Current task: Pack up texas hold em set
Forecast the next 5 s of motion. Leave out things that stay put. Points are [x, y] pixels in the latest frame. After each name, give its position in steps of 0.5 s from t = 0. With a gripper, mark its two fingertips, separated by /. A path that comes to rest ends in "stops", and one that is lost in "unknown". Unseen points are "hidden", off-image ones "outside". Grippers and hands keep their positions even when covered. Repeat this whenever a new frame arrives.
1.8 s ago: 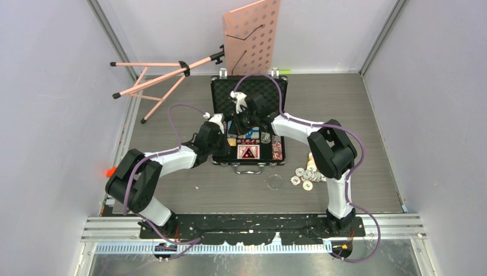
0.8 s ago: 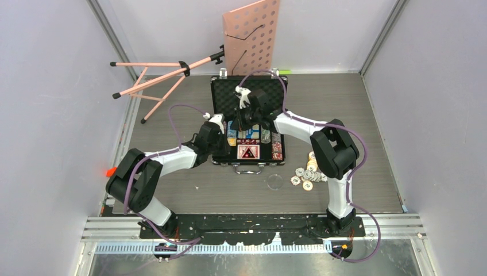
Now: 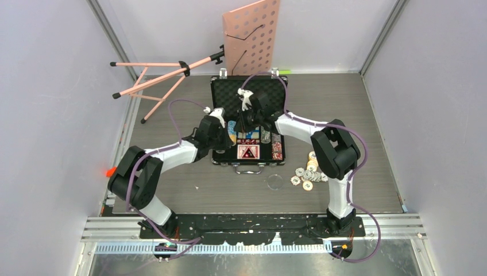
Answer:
robot's left gripper: [231, 142]/[232, 142] [229, 147]/[230, 147] [229, 147]/[229, 147] [226, 142]/[230, 142] [212, 152]/[226, 157] stops
robot's right gripper: [235, 130]/[235, 130] [234, 128]/[234, 128] [249, 134]/[250, 134] [296, 129]/[316, 135] [309, 146]/[330, 155] [304, 157]/[324, 165] [302, 159]/[321, 167] [306, 161]/[318, 167] [308, 162]/[317, 166] [309, 163]/[318, 167] [308, 152]/[317, 156]

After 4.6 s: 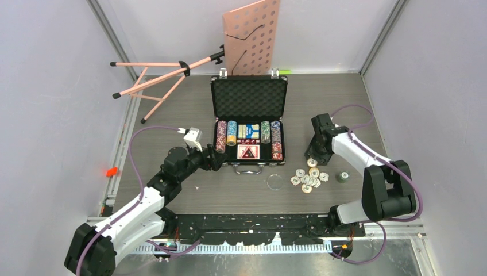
yellow and white poker chip: [312, 162] [313, 159] [313, 156] [314, 156] [314, 157] [314, 158] [313, 158] [312, 158] [311, 158] [308, 155] [294, 149]
robot's left gripper: [212, 150]/[226, 154] [213, 150]/[226, 154] [213, 150]/[226, 154] [213, 150]/[226, 154] [213, 150]/[226, 154] [212, 150]/[226, 154] [212, 150]/[225, 154] [211, 150]/[225, 154] [209, 149]/[226, 154] [226, 154]/[239, 157] [261, 156]/[272, 158]
robot's right gripper: [309, 159]/[318, 163] [308, 153]/[317, 157] [311, 153]/[320, 157] [308, 153]/[322, 160] [306, 152]/[323, 161] [311, 157]/[320, 162] [307, 156]/[320, 162] [308, 156]/[316, 161] [307, 163]/[316, 167] [304, 154]/[313, 159] [289, 145]/[298, 151]

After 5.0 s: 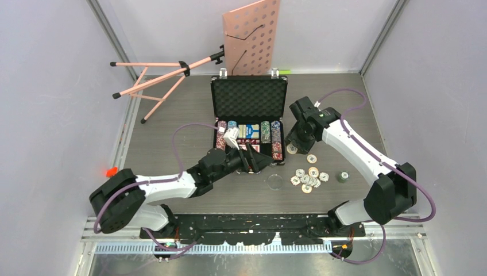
yellow and white poker chip: [292, 149] [285, 148] hidden hidden hidden hidden hidden hidden [278, 146] hidden hidden
robot's left gripper: [262, 156]/[273, 158] [273, 156]/[282, 156] [277, 154]/[285, 153] [278, 151]/[284, 150] [275, 152]/[283, 150] [274, 150]/[282, 149] [274, 149]/[280, 148] [278, 146]/[280, 145] [275, 144]/[276, 144] [253, 137]/[255, 138] [232, 144]/[234, 146]
robot's right gripper: [289, 145]/[297, 151] [281, 144]/[289, 151] [276, 146]/[285, 153] [276, 146]/[284, 153] [275, 145]/[283, 152] [275, 145]/[283, 152] [274, 145]/[282, 152] [272, 144]/[280, 152] [274, 137]/[287, 152] [292, 139]/[307, 154] [292, 143]/[309, 155]

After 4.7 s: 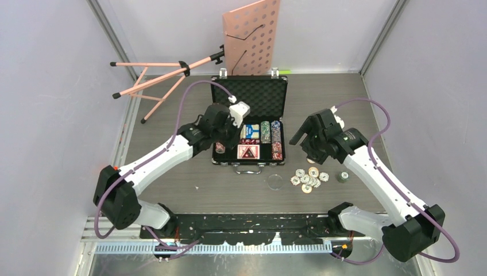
robot's left gripper: [237, 138]/[240, 140] [233, 145]/[234, 148] [228, 146]/[230, 149] [227, 142]/[230, 148] [229, 139]/[234, 149] [221, 134]/[236, 152] [211, 151]/[232, 161] [214, 153]/[235, 162] [215, 153]/[235, 161] [217, 155]/[236, 163] [244, 155]/[259, 163]
robot's right gripper: [292, 143]/[308, 156] [294, 143]/[311, 155] [295, 145]/[313, 156] [295, 145]/[313, 156] [295, 145]/[313, 157] [302, 146]/[323, 158] [306, 151]/[324, 162] [304, 155]/[320, 164] [308, 157]/[318, 162] [307, 157]/[316, 162] [305, 151]/[313, 157]

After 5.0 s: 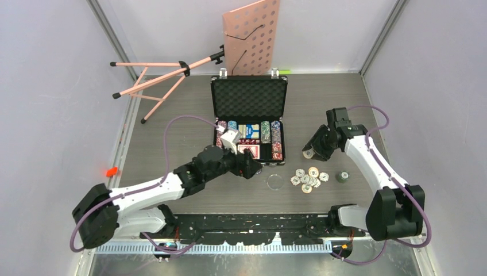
yellow and white poker chip: [308, 153] [297, 151] [296, 150] [295, 149] [260, 146] [233, 147] stops
robot's left gripper: [247, 156]/[262, 164] [276, 151]/[286, 154] [285, 148]/[292, 149] [292, 148]/[292, 148] [258, 147]/[258, 147] [226, 150]/[226, 151] [226, 152]/[226, 152] [229, 146]/[231, 149] [228, 143]/[230, 147] [228, 140]/[231, 144] [211, 134]/[231, 144]
robot's right gripper: [304, 151]/[312, 157] [293, 147]/[300, 154] [291, 144]/[297, 152] [290, 144]/[296, 153] [295, 141]/[309, 156] [299, 142]/[314, 156] [300, 143]/[316, 157] [301, 144]/[316, 159] [301, 149]/[316, 164] [294, 164]/[314, 176] [276, 178]/[298, 182]

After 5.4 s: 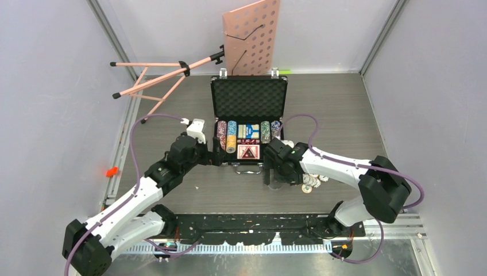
clear round dealer button: [275, 181] [275, 181] [277, 181] [260, 154] [252, 139] [248, 130] stops
robot's left gripper: [204, 147]/[225, 151] [195, 156]/[217, 159] [192, 163]/[213, 165] [191, 164]/[212, 166] [191, 163]/[211, 165] [191, 163]/[212, 165] [193, 163]/[214, 166] [196, 164]/[216, 168] stops
robot's right gripper: [269, 183]/[291, 183] [268, 183]/[284, 182] [270, 181]/[285, 180] [253, 153]/[269, 151] [247, 132]/[262, 133] [241, 130]/[260, 132] [270, 143]/[289, 145] [293, 170]/[313, 175] [301, 173]/[320, 188] [304, 174]/[320, 187] [305, 172]/[317, 181]

